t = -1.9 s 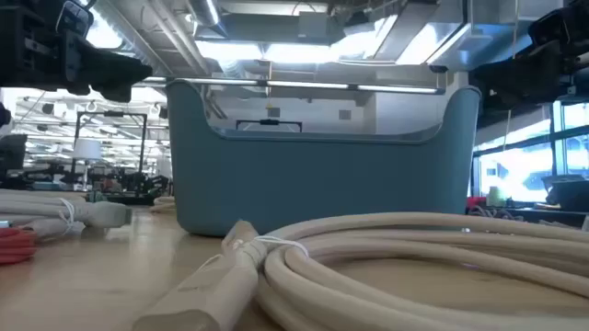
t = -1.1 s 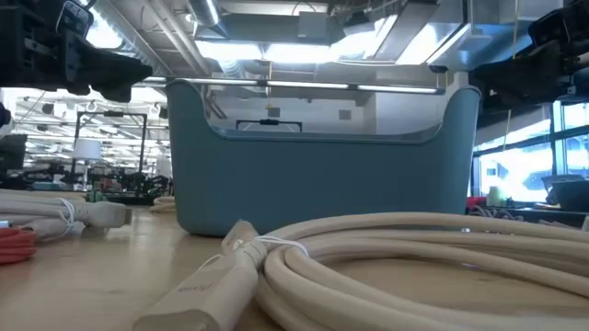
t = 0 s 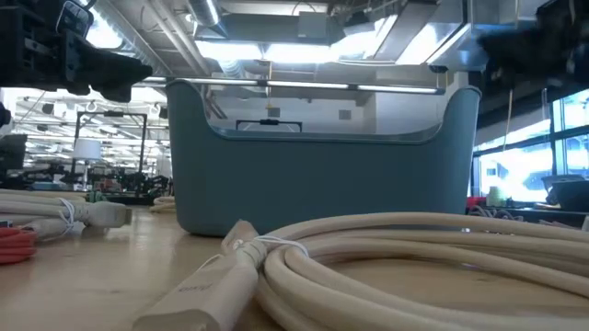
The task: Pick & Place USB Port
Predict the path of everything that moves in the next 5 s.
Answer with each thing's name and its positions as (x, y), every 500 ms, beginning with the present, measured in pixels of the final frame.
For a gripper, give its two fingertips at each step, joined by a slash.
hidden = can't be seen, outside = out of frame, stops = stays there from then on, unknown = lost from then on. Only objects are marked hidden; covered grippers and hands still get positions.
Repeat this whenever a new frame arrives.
robot's left gripper: (150, 72)/(140, 67) (152, 69)/(143, 66) (151, 33)/(142, 24) outside outside (135, 6)/outside (135, 11)/outside (136, 12)/outside (141, 18)/(139, 5) stops
robot's right gripper: (482, 29)/(479, 32) outside outside (380, 45)/(382, 47) (329, 75)/(331, 77) (313, 148)/(315, 150) (308, 102)/(310, 103) (318, 177)/(320, 178) (293, 180)/(307, 188) (295, 197)/(311, 203) (298, 203)/(314, 208)

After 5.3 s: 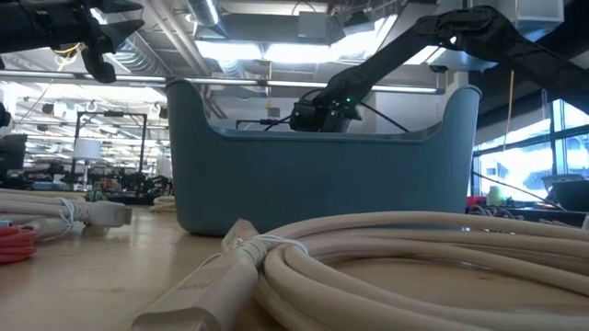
robot's right gripper: (297, 202)/(313, 208) (299, 203)/(310, 206) (303, 152)/(311, 156) (330, 114)/(333, 114) (326, 180)/(334, 182) (299, 182)/(312, 189) (302, 195)/(319, 201) (301, 201)/(314, 207) (307, 192)/(308, 192) (324, 169)/(326, 170) (329, 170)/(331, 173)

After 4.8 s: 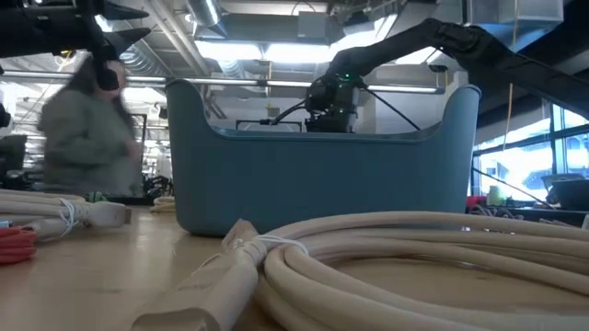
robot's left gripper: (151, 29)/(149, 16) (150, 31)/(149, 19) (151, 27)/(149, 15) (151, 26)/(149, 14) (150, 30)/(149, 18) (152, 24)/(149, 11) (152, 23)/(149, 10) (152, 17)/(148, 3) (152, 18)/(148, 4) stops
robot's right gripper: (334, 173)/(336, 174) (316, 171)/(317, 175) (315, 175)/(312, 179) (340, 180)/(335, 184) (293, 167)/(311, 175) (299, 189)/(319, 196) (296, 201)/(315, 208) (306, 202)/(315, 206) (309, 206)/(318, 210) (306, 205)/(313, 209) (315, 212)/(315, 212)

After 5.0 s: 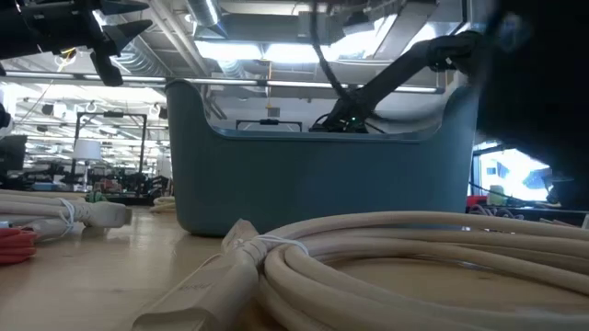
robot's left gripper: (153, 21)/(150, 8) (152, 26)/(150, 13) (152, 27)/(150, 14) (152, 28)/(150, 16) (152, 32)/(151, 20) (150, 38)/(150, 25) (150, 36)/(150, 23) stops
robot's right gripper: (315, 212)/(315, 212) (289, 169)/(289, 169) (301, 201)/(301, 201) (331, 202)/(331, 202) (342, 197)/(342, 197) (293, 182)/(293, 182) (309, 209)/(309, 209) (336, 212)/(336, 212) (334, 166)/(334, 166) (315, 165)/(315, 164) (342, 206)/(340, 205)

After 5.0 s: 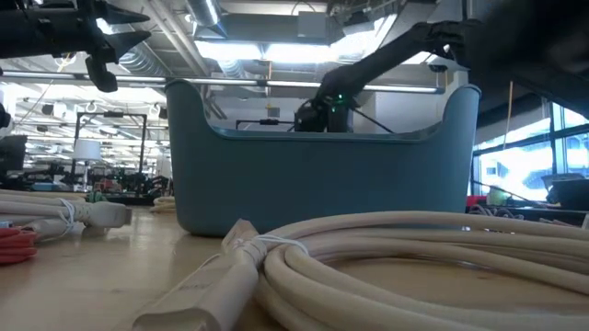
robot's right gripper: (342, 206)/(340, 205) (336, 204)/(334, 202) (324, 210)/(322, 208) (322, 209)/(322, 209) (323, 210)/(323, 209) (326, 209)/(323, 205) (321, 215)/(320, 214) (318, 181)/(318, 181) (308, 117)/(308, 117) (292, 139)/(292, 139) (305, 196)/(305, 196)

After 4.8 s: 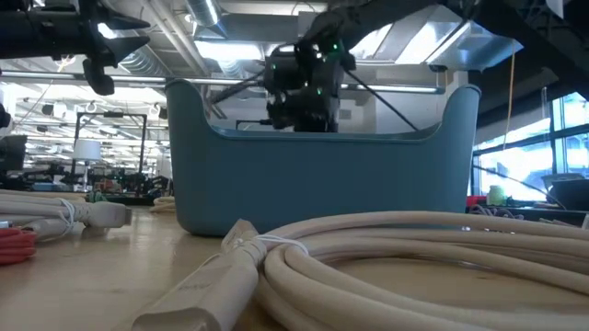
purple coiled USB cable: (494, 215) (494, 215) (494, 215) (494, 215) (494, 215) (494, 215) (494, 215) (482, 205) (411, 102) (353, 33) (332, 90)
robot's left gripper: (151, 38)/(150, 26) (151, 36)/(150, 24) (150, 36)/(150, 24) (153, 20)/(149, 6) (153, 20)/(149, 6) (153, 24)/(150, 10) stops
robot's right gripper: (305, 182)/(305, 182) (305, 203)/(305, 204) (282, 169)/(287, 175) (329, 100)/(333, 106) (438, 68)/(447, 73) (460, 168)/(481, 174) (469, 228)/(509, 241) (490, 238)/(493, 239) (398, 102)/(399, 103) (355, 31)/(356, 32) (330, 99)/(330, 100)

